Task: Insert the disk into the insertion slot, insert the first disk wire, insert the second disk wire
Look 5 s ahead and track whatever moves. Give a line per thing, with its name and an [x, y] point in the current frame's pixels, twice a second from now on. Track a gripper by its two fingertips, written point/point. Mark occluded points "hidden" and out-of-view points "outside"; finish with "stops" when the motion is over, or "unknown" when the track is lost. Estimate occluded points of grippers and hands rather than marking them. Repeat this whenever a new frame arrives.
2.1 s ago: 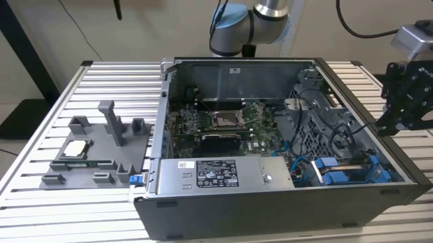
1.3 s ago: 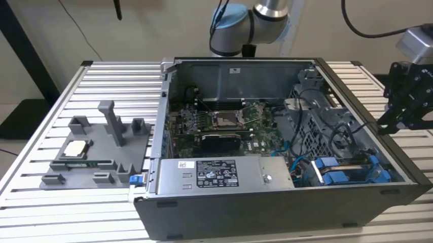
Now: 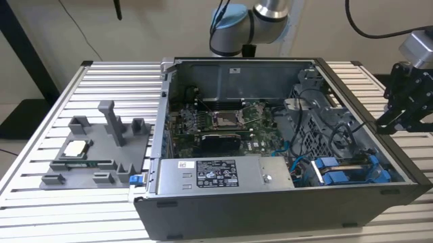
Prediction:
black disk cable: [348, 131] [348, 131] [348, 131] [348, 131] [347, 130] [345, 129] [341, 128] [337, 127] [333, 126] stops
gripper: [382, 123]/[387, 132] [380, 124]/[386, 133] [378, 124]/[383, 132] [378, 125]/[380, 128] [378, 125]/[380, 127] [376, 123]/[378, 126] [368, 123]/[369, 126] [359, 123]/[360, 126] [350, 123]/[351, 126] [348, 126]/[350, 129] [348, 131]/[350, 133]

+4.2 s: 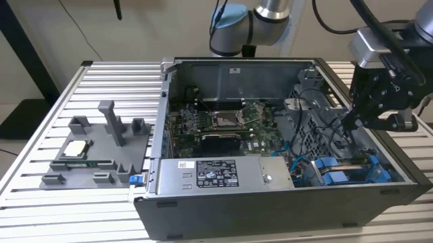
gripper: [348, 124]/[349, 126] [349, 129]/[351, 131] [347, 132]/[349, 134] [346, 134]/[348, 137] [346, 138]/[348, 141] [349, 143]/[350, 146] [349, 146]/[351, 149] [351, 148]/[352, 151] stops

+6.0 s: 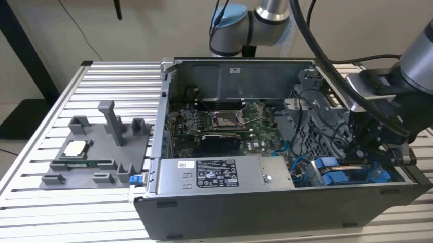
gripper: [352, 153]/[353, 155] [351, 154]/[352, 157] [350, 153]/[353, 158] [352, 149]/[355, 156] [352, 149]/[356, 156] [354, 150]/[358, 157] [358, 143]/[362, 151] [362, 139]/[366, 146] [364, 135]/[369, 142] [368, 130]/[372, 138] [371, 126]/[375, 134]

